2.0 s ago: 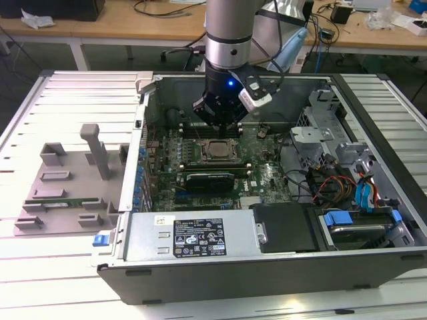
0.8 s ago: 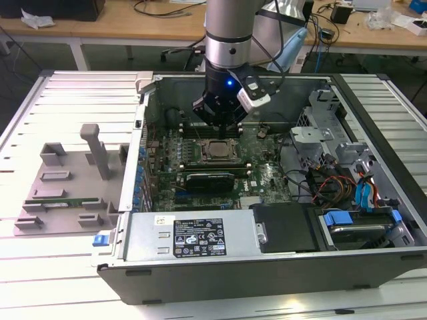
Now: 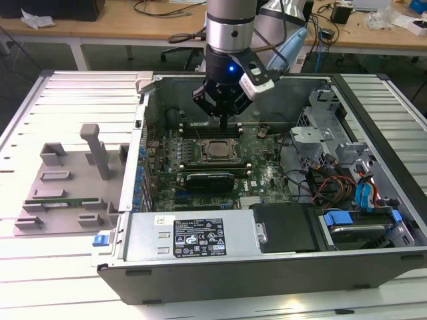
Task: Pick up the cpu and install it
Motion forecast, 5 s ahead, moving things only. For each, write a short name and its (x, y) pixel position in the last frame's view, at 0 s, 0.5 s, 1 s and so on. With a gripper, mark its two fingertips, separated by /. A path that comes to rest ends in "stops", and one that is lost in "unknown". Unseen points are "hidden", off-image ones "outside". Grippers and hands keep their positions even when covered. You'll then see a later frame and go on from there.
gripper: (222, 131)/(221, 131) (222, 128)/(222, 128) (222, 126)/(222, 127) (222, 126)/(222, 127) (222, 126)/(222, 127) (222, 127)/(222, 127) (223, 123)/(222, 123) (222, 123)/(222, 123) (216, 123)/(216, 123) (213, 123)/(213, 123) (210, 123)/(210, 123)

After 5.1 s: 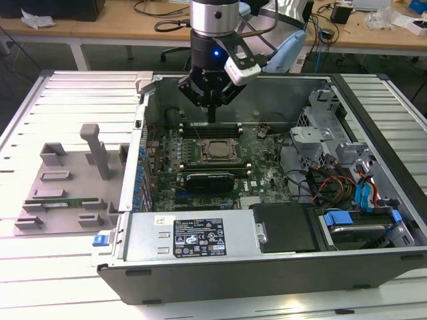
gripper: (210, 123)/(209, 123) (207, 123)/(207, 123) (205, 123)/(205, 123) (203, 121)/(203, 121) (201, 119)/(200, 119) (193, 118)/(193, 118) (185, 119)/(185, 119) (184, 121)/(184, 122) (186, 124)/(186, 124) (189, 124)/(189, 124) (194, 123)/(194, 123)

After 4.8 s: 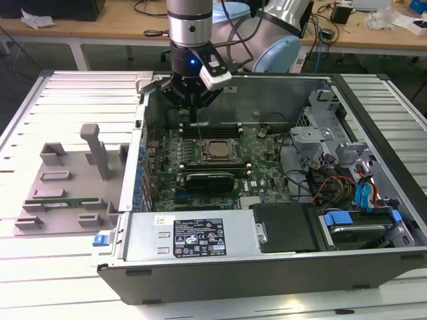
metal CPU socket lever: (199, 129) (202, 128) (207, 130) (215, 133) stops
gripper: (192, 123)/(192, 123) (197, 123)/(196, 123) (201, 123)/(200, 123) (203, 124)/(203, 124) (203, 124)/(203, 124) (203, 124)/(203, 124) (203, 125)/(203, 125) (204, 128)/(204, 128) (204, 129)/(204, 129) stops

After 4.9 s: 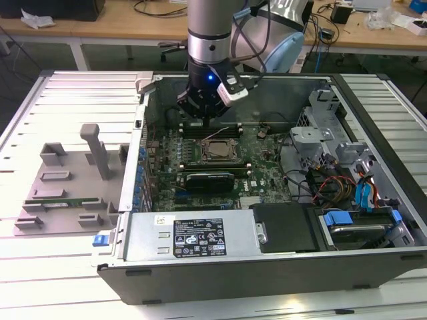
gripper: (204, 131)/(204, 131) (205, 132)/(204, 132) (205, 134)/(204, 134) (205, 135)/(204, 135) (205, 137)/(204, 137) (204, 140)/(204, 140) (205, 140)/(204, 140) (207, 140)/(207, 140) (209, 140)/(209, 140) stops

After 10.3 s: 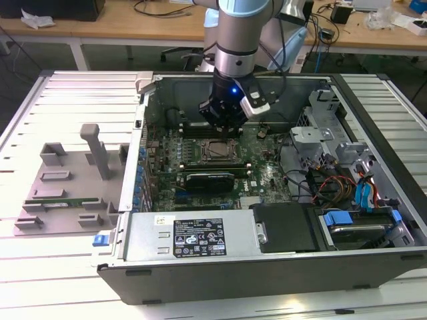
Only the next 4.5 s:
gripper: (223, 140)/(223, 140) (224, 147)/(223, 147) (224, 150)/(224, 150) (225, 145)/(225, 145) (226, 140)/(225, 140) (226, 136)/(226, 136) (226, 136)/(226, 136) (226, 136)/(226, 136) (226, 137)/(226, 137) (227, 143)/(227, 143)

